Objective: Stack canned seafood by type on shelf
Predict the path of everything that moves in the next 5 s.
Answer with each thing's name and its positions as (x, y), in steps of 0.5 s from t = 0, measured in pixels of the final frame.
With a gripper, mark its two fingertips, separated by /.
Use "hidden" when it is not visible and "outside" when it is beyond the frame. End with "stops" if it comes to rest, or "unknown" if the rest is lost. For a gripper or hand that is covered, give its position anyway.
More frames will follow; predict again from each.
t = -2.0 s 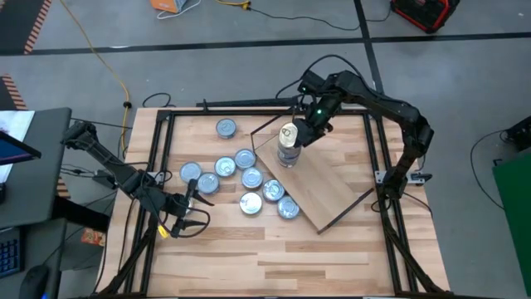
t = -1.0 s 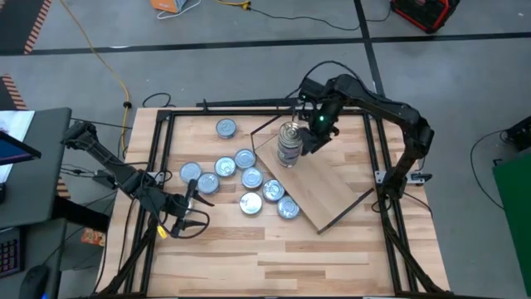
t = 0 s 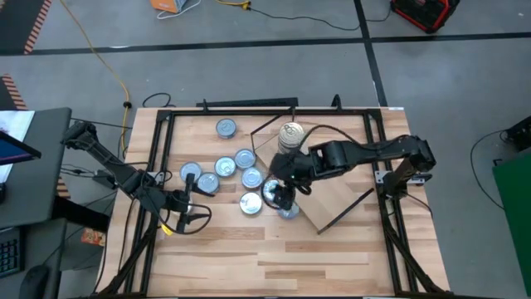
robot's right gripper: (270, 191)/(276, 177) (256, 217)/(260, 201) (256, 246)/(258, 229) (258, 259)/(260, 241) (255, 260)/(257, 243) (254, 256)/(256, 239) (252, 252)/(253, 235) (247, 235)/(249, 219) (247, 233)/(248, 217) (248, 235)/(249, 219) (242, 236)/(242, 220)

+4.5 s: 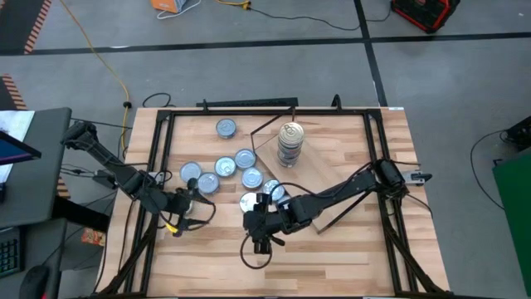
silver can with green label: (251, 204) (251, 204) (251, 204) (251, 204) (251, 204) (250, 203) (249, 203) (247, 207) (245, 215) (245, 221) (246, 223)
robot's left gripper: (214, 205)/(210, 222) (215, 204)/(213, 220) (220, 192)/(222, 208) (220, 191)/(223, 207) (220, 190)/(223, 206) (220, 190)/(223, 206) (220, 190)/(223, 206) (221, 196)/(223, 211) (227, 203)/(232, 216) (230, 204)/(234, 217) (229, 210)/(230, 224)
robot's right gripper: (248, 235)/(249, 219) (242, 236)/(242, 220) (246, 220)/(248, 205) (248, 216)/(248, 202) (249, 214)/(250, 200) (252, 215)/(252, 208) (252, 217)/(252, 215) (252, 222)/(252, 221) (251, 227)/(250, 226) (249, 237)/(249, 236) (260, 226)/(259, 215)

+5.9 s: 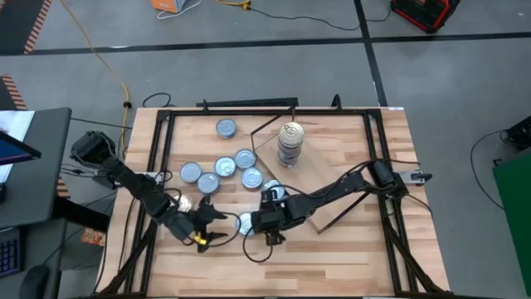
robot's left gripper: (228, 219)/(228, 234) (232, 220)/(233, 236) (236, 218)/(238, 233) (234, 217)/(236, 233) (235, 222)/(235, 237) (236, 219)/(236, 235) (235, 221)/(234, 238) (233, 233)/(231, 250) (226, 227)/(225, 245) (221, 234)/(219, 252) (221, 234)/(219, 252)
robot's right gripper: (262, 225)/(261, 214) (255, 224)/(256, 214) (258, 225)/(258, 217) (256, 222)/(257, 216) (258, 222)/(259, 215) (262, 220)/(263, 213) (260, 218)/(261, 211) (268, 217)/(268, 210) (289, 219)/(283, 208) (290, 214)/(282, 205) (294, 216)/(283, 209)

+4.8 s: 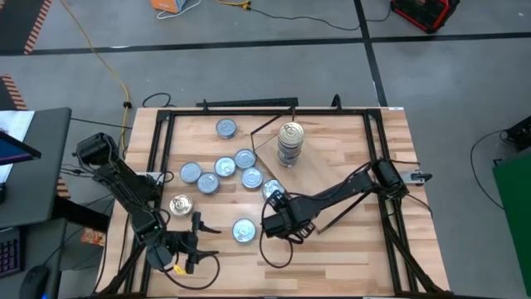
silver pull-tab can: hidden (286, 208) hidden hidden (273, 221) stops
robot's left gripper: (221, 234)/(219, 252) (221, 234)/(219, 252) (221, 233)/(219, 251) (223, 227)/(223, 245) (227, 225)/(229, 241) (232, 225)/(232, 241) (232, 219)/(229, 234) (231, 220)/(228, 235) (227, 222)/(224, 237) stops
robot's right gripper: (292, 216)/(283, 207) (292, 216)/(281, 210) (259, 226)/(250, 219) (268, 232)/(264, 218) (253, 237)/(252, 225) (253, 242)/(250, 234) (254, 238)/(250, 230) (246, 232)/(243, 225) (245, 230)/(245, 224) (246, 225)/(248, 219) (246, 217)/(248, 211)

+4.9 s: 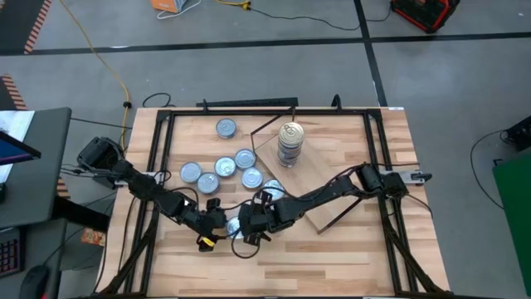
robot's left gripper: (228, 223)/(226, 238) (229, 221)/(227, 236) (231, 221)/(229, 236) (232, 215)/(230, 231) (231, 213)/(230, 229) (229, 215)/(228, 231) (228, 215)/(227, 231) (230, 216)/(228, 232) (235, 215)/(231, 232) (243, 209)/(238, 225) (247, 214)/(240, 229)
robot's right gripper: (246, 218)/(248, 212) (245, 220)/(247, 214) (248, 218)/(250, 214) (252, 215)/(253, 212) (252, 212)/(253, 209) (254, 210)/(255, 205) (256, 227)/(258, 211) (255, 233)/(258, 215) (261, 220)/(265, 202) (272, 216)/(276, 199) (274, 214)/(277, 197)

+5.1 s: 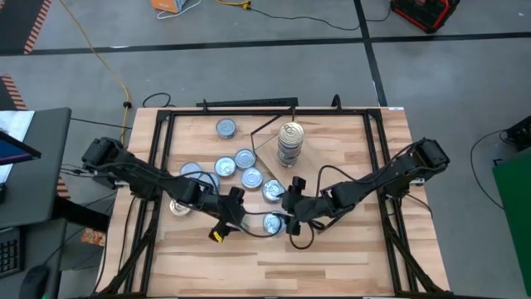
silver can with green label: (239, 221) (239, 221) (241, 220) (251, 217) (271, 210) (284, 198) (294, 187) (299, 180) stops
robot's left gripper: (246, 215)/(240, 230) (244, 214)/(234, 227) (242, 212)/(235, 221) (246, 208)/(243, 214) (271, 206)/(270, 213) (289, 193)/(288, 199) (298, 183)/(297, 189) (299, 178)/(297, 184) (297, 180)/(294, 191) (293, 182)/(291, 194) (270, 198)/(268, 212)
robot's right gripper: (274, 214)/(277, 197) (274, 214)/(277, 197) (274, 214)/(277, 197) (275, 214)/(278, 197) (290, 202)/(294, 185) (302, 188)/(305, 170) (306, 194)/(308, 175) (305, 193)/(308, 175) (306, 194)/(308, 176) (304, 195)/(306, 177) (305, 199)/(307, 180)

